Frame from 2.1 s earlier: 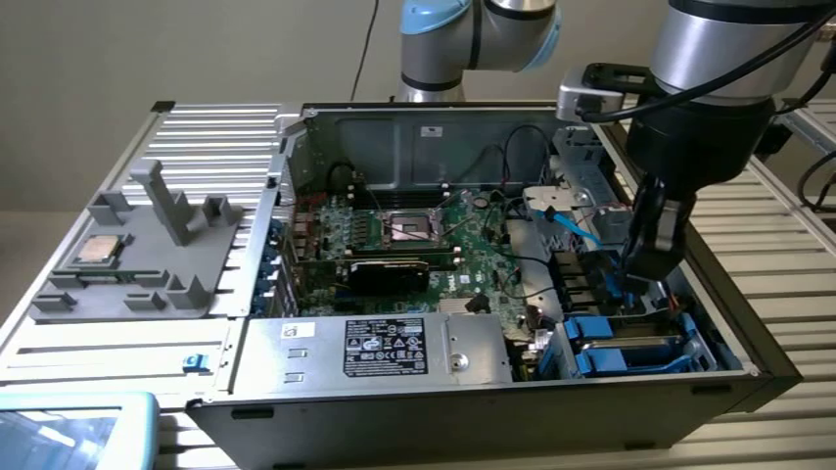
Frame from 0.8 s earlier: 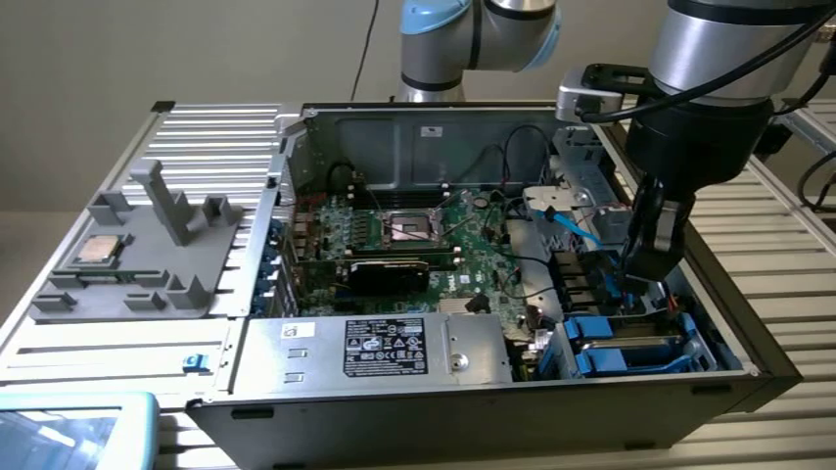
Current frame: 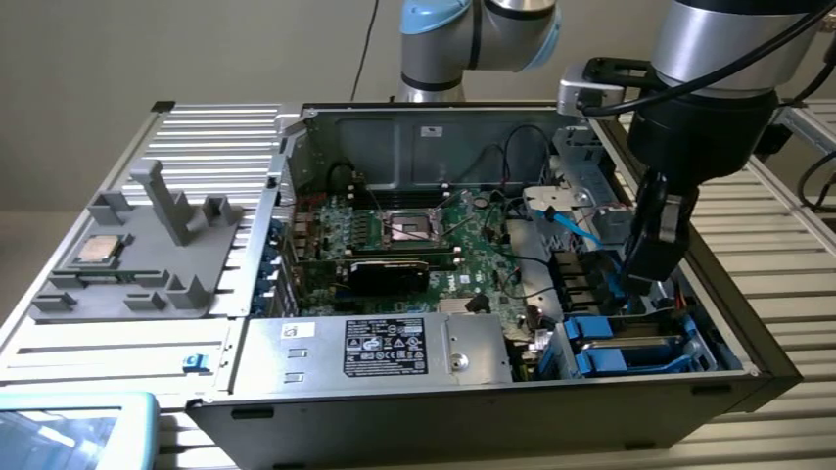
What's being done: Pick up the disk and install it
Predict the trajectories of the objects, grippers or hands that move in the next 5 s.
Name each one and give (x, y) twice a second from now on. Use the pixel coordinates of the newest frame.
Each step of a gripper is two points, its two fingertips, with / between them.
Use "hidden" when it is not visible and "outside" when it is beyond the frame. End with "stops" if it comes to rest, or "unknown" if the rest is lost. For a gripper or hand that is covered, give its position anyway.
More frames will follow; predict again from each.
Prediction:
gripper: (637, 255)/(634, 286) (646, 243)/(643, 275) (657, 227)/(655, 260) (670, 215)/(668, 248) (677, 219)/(675, 253) stops

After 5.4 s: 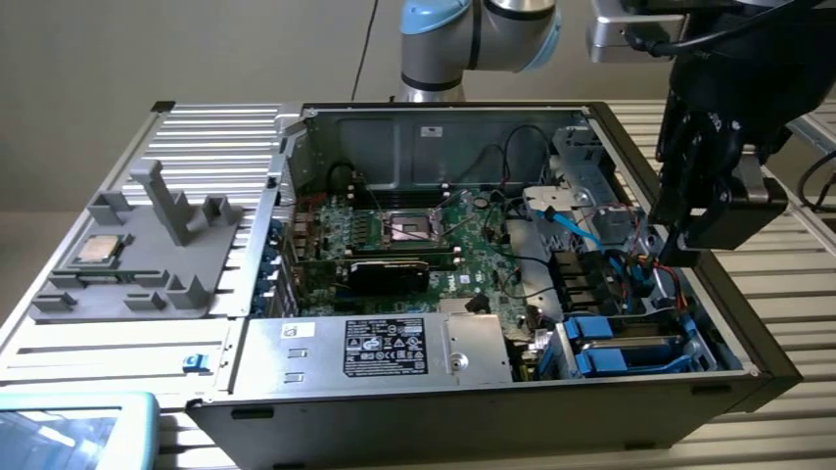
gripper: (665, 220)/(677, 258) (662, 233)/(675, 272) (663, 243)/(676, 283) (664, 252)/(679, 293) (666, 259)/(682, 302) (664, 258)/(685, 301) (663, 257)/(688, 300) (671, 257)/(699, 299) (675, 256)/(705, 298) stops

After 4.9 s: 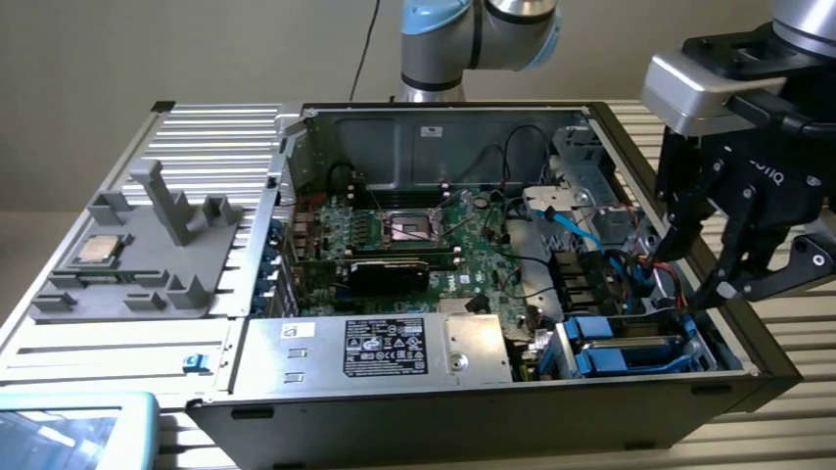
gripper: (672, 257)/(706, 299) (668, 261)/(705, 303) (667, 269)/(704, 311) (669, 275)/(705, 318) (672, 279)/(707, 321) (671, 285)/(706, 327) (666, 289)/(701, 331) (661, 292)/(696, 333) (656, 294)/(691, 335) (654, 299)/(683, 334) (653, 301)/(678, 332)

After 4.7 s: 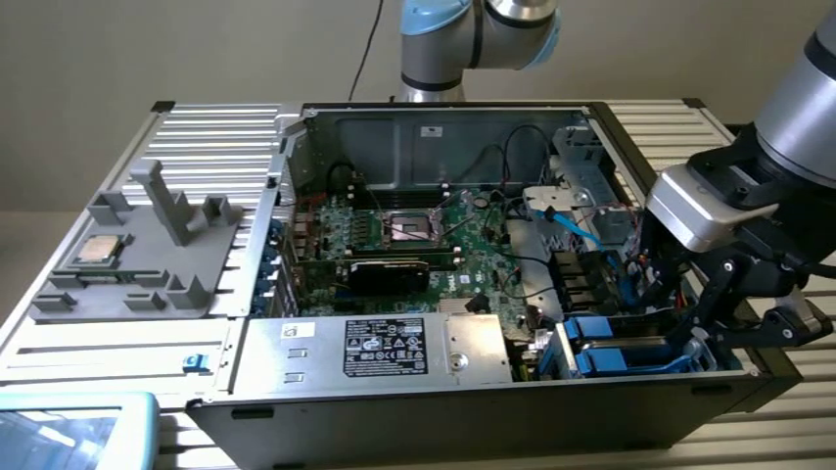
gripper: (654, 301)/(680, 333) (651, 300)/(677, 331) (650, 298)/(675, 329) (646, 297)/(671, 328) (650, 306)/(661, 319) (653, 310)/(658, 316) (653, 309)/(658, 316) (659, 305)/(664, 311) stops

